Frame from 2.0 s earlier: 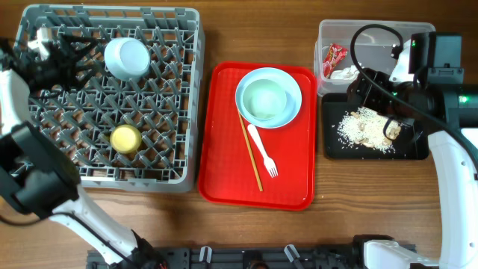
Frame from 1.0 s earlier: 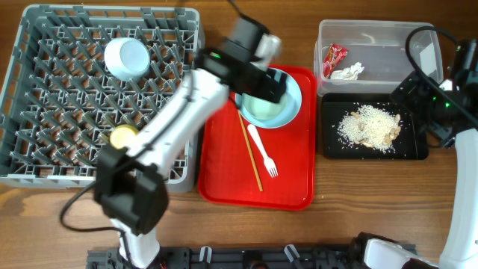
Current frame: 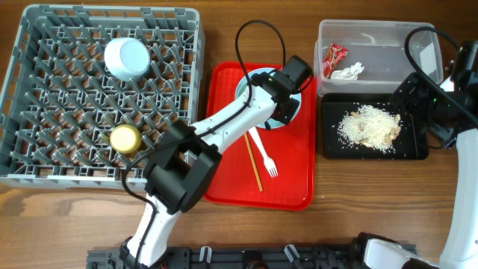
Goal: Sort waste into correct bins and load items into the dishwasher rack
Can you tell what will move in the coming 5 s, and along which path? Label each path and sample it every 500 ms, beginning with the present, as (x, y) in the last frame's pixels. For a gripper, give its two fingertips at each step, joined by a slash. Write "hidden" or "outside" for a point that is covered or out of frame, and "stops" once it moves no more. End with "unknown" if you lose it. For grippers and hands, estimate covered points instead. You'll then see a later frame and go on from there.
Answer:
pale green bowl: hidden hidden (160, 61) (157, 71) (153, 84) (145, 94) (142, 94) (142, 94) hidden (142, 94) (142, 94)
robot's left gripper: (279, 108)/(279, 108) (233, 63)/(234, 63) (168, 52)/(168, 52) (162, 55)/(162, 55) (151, 63)/(152, 63) (127, 99)/(141, 80) (101, 92)/(121, 72) (133, 82)/(167, 68) (191, 105)/(229, 92) (220, 152)/(254, 142) (223, 156)/(256, 149)
robot's right gripper: (397, 96)/(433, 125) (397, 97)/(432, 125) (397, 97)/(432, 125) (397, 97)/(433, 125) (397, 97)/(433, 125) (396, 97)/(432, 125) (396, 98)/(432, 125) (391, 98)/(429, 122) (379, 99)/(418, 118) (375, 104)/(413, 122) (375, 104)/(413, 122)

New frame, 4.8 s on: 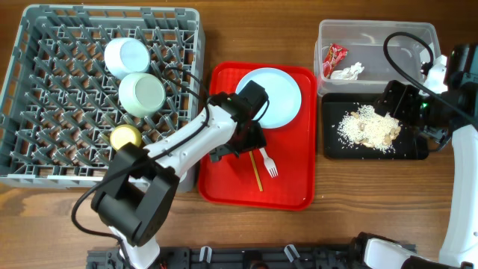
wooden chopstick: (250, 151) (248, 152) (242, 154) (238, 155) (226, 133) (197, 95) (177, 85) (177, 79) (184, 74) (190, 68) (191, 67)
robot's left gripper: (222, 155)/(255, 146) (222, 161)/(253, 155) (234, 159)/(241, 158) (237, 159)/(238, 159) (238, 149)/(238, 149) (194, 90)/(194, 90) (171, 80)/(171, 80) (160, 81)/(191, 80) (228, 114)/(259, 108) (251, 163)/(281, 154) (258, 169)/(272, 165)

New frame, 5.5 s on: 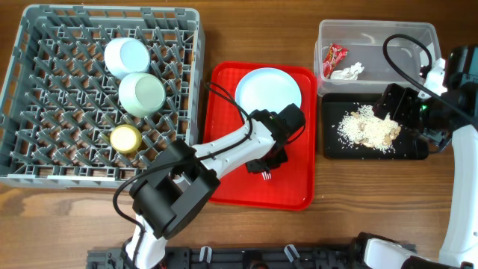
white plastic fork: (260, 153) (262, 152) (254, 145) (215, 103) hidden hidden hidden (188, 87) hidden (188, 87) (188, 87)
robot's left gripper: (262, 168)/(267, 167) (265, 170)/(268, 169) (261, 168)/(261, 167) (231, 125)/(231, 125) (178, 99)/(178, 99) (182, 103)/(182, 103) (172, 104)/(185, 104) (170, 93)/(185, 93) (231, 72)/(251, 77) (274, 108)/(291, 122) (267, 126)/(272, 131)

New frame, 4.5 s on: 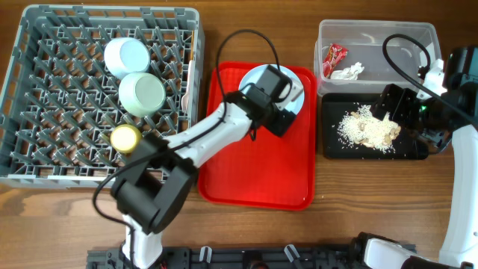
light blue plate: (271, 94) (264, 98) (247, 105) (242, 107) (242, 95) (226, 67) (196, 56) (190, 66) (187, 74) stops
robot's left gripper: (274, 108)/(291, 122) (267, 126)/(272, 131) (267, 128)/(270, 131) (267, 130)/(267, 130) (267, 121)/(267, 121) (252, 70)/(252, 70) (201, 49)/(201, 49) (197, 54)/(197, 54) (168, 60)/(191, 50) (136, 80)/(171, 69) (127, 131)/(166, 119)
robot's right gripper: (372, 108)/(409, 127) (372, 108)/(409, 127) (372, 108)/(409, 127) (372, 108)/(409, 126) (372, 107)/(409, 126) (372, 108)/(409, 126) (372, 108)/(409, 126) (372, 108)/(409, 126) (368, 104)/(404, 122) (327, 77)/(363, 80) (326, 93)/(364, 99)

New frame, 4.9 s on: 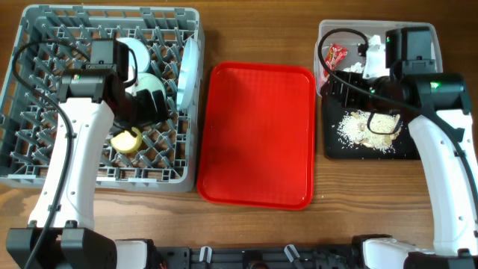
robot's left gripper: (126, 128)/(165, 116) (129, 141)/(168, 133) (125, 152)/(164, 145) (125, 152)/(164, 146) (125, 153)/(165, 146) (125, 153)/(165, 146) (125, 153)/(165, 146) (125, 153)/(165, 146) (126, 152)/(164, 147) (130, 137)/(168, 140) (133, 141)/(171, 144)
robot's right gripper: (323, 91)/(361, 97) (337, 124)/(377, 126) (340, 145)/(381, 146) (342, 141)/(384, 143) (349, 136)/(394, 130) (337, 136)/(380, 129) (334, 140)/(375, 133) stops

